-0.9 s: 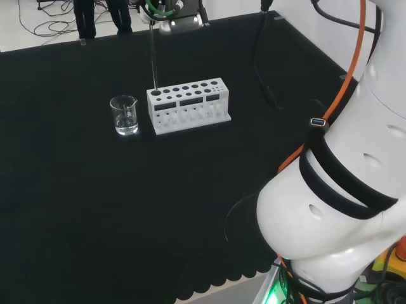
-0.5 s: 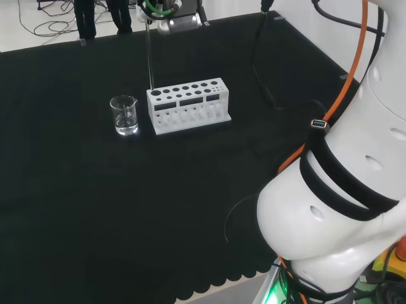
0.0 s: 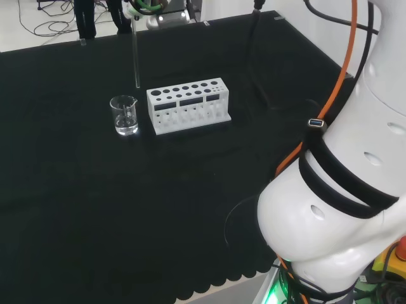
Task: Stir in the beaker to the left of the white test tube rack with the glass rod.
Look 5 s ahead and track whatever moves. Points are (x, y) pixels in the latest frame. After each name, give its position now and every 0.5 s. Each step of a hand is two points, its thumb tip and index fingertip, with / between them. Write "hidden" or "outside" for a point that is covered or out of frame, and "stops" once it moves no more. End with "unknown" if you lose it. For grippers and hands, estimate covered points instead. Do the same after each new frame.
glass rod: (136, 50) (123, 56) (119, 60) (122, 62) (124, 64) (128, 78) (122, 89) (125, 87) (129, 86) (130, 84) (118, 84)
five-fingered robot hand: (136, 17)/(129, 16) (123, 22)/(117, 22) (120, 25)/(114, 26) (123, 28)/(117, 28) (127, 30)/(121, 31) (129, 46)/(123, 47) (122, 58)/(115, 58) (126, 57)/(120, 56) (130, 55)/(124, 54) (131, 54)/(125, 53) (119, 54)/(113, 53)

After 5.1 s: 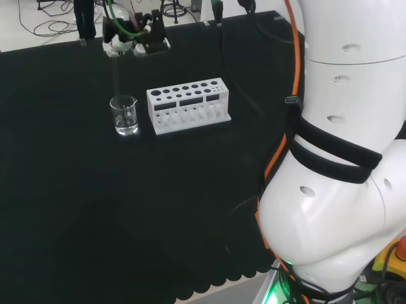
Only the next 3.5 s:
glass rod: (116, 84) (118, 81) (131, 85) (121, 88) (118, 87) (125, 87) (121, 90) (110, 91)
five-fingered robot hand: (117, 54)/(110, 53) (118, 51)/(112, 50) (133, 54)/(127, 54) (121, 58)/(115, 57) (118, 58)/(112, 57) (126, 58)/(119, 58) (121, 60)/(115, 60) (108, 61)/(102, 61)

